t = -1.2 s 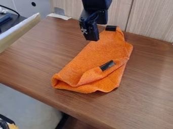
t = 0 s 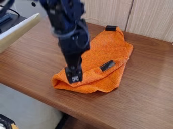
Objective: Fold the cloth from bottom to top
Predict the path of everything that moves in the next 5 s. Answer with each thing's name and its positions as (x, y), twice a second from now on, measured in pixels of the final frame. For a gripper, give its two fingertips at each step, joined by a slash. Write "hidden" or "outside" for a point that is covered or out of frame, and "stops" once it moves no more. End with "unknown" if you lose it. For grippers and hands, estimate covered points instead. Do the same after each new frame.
orange cloth: (97, 65) (98, 64) (100, 63) (100, 60) (99, 57) (105, 51) (111, 49) (112, 50) (111, 51) stops
black robot gripper: (75, 82)/(78, 64) (76, 85)/(78, 71) (77, 89)/(77, 79) (77, 85)/(77, 78) (76, 77)/(77, 73) (94, 46)/(95, 43) (109, 37)/(109, 34) (112, 42)/(112, 39) (112, 47)/(112, 42) (112, 46)/(113, 37) (108, 39)/(110, 26)

